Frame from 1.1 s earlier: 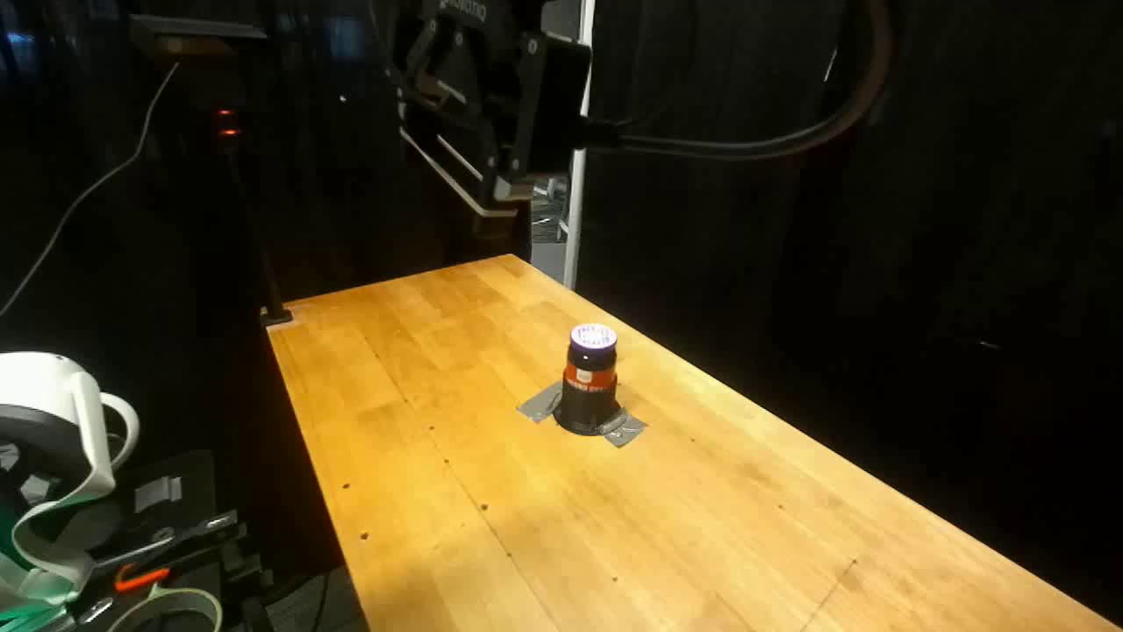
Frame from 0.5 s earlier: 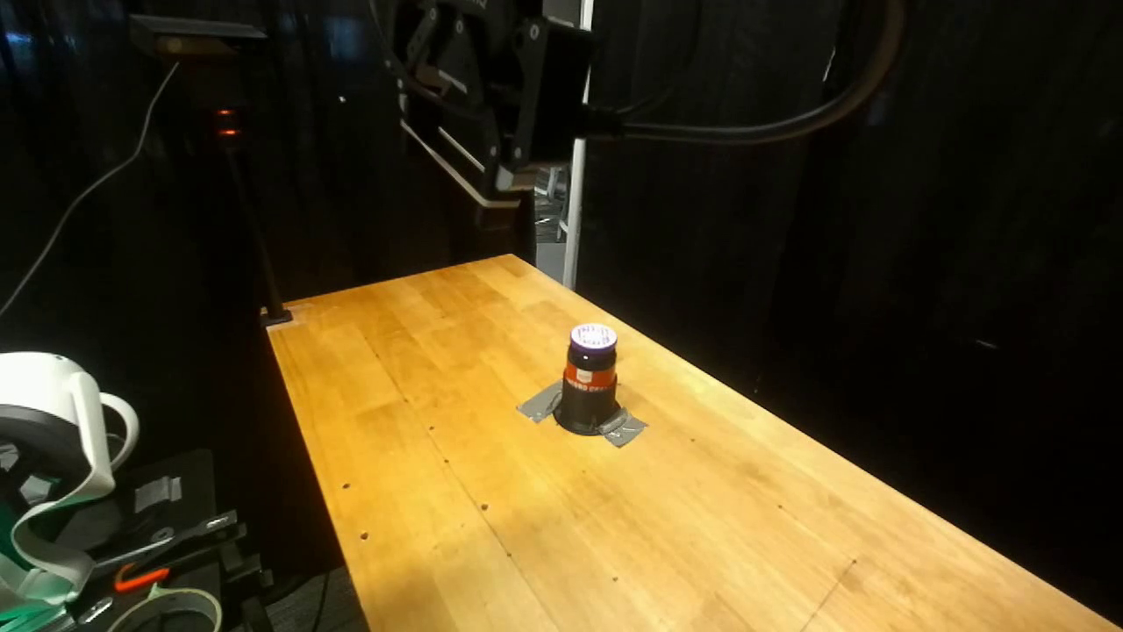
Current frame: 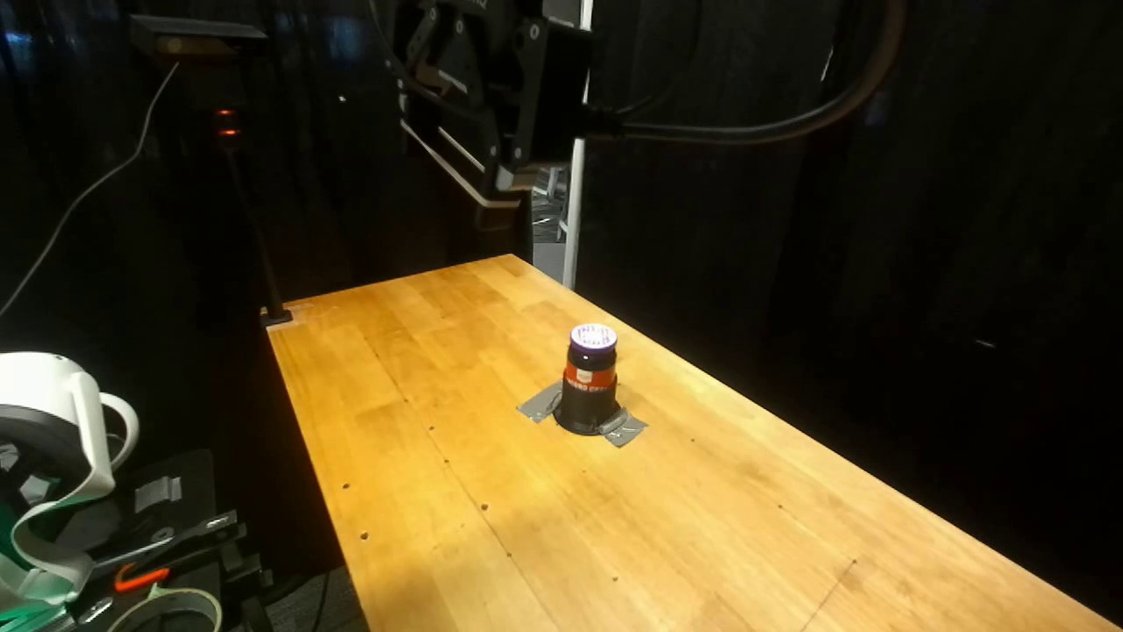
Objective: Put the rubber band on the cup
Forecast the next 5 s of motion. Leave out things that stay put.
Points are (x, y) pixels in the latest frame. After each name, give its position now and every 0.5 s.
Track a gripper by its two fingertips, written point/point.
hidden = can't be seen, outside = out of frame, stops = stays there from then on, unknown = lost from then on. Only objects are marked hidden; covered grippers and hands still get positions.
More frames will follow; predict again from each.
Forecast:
rubber band: (458, 169) (458, 169) (476, 175) (533, 203) (600, 251) (618, 291) (620, 309) (607, 326) (594, 335) stops
gripper: (494, 230)/(422, 166) (494, 230)/(422, 166) (494, 234)/(424, 172) (563, 237)/(503, 201) (632, 288)/(582, 262) (641, 318)/(594, 294) (644, 338)/(599, 313) (634, 358)/(590, 332) (605, 362)/(562, 331) (615, 367)/(571, 336) (616, 369)/(572, 338)

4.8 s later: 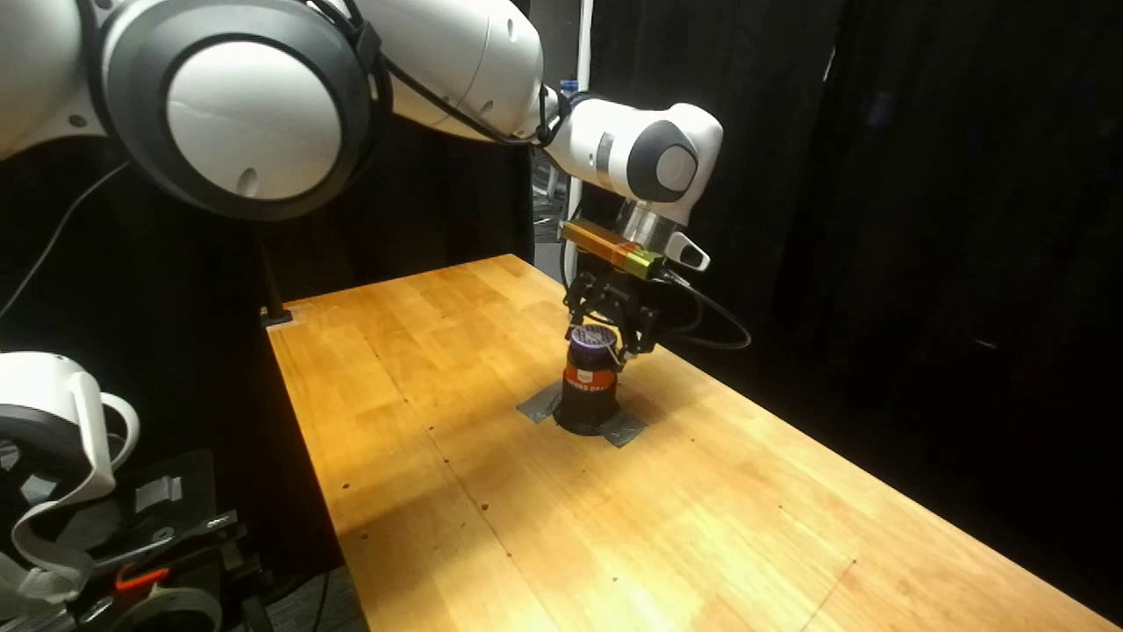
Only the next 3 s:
gripper: (615, 373)/(572, 342) (613, 363)/(569, 333) (601, 381)/(556, 350) (601, 385)/(555, 353) (578, 397)/(547, 373) (572, 400)/(567, 395) (583, 373)/(579, 370)

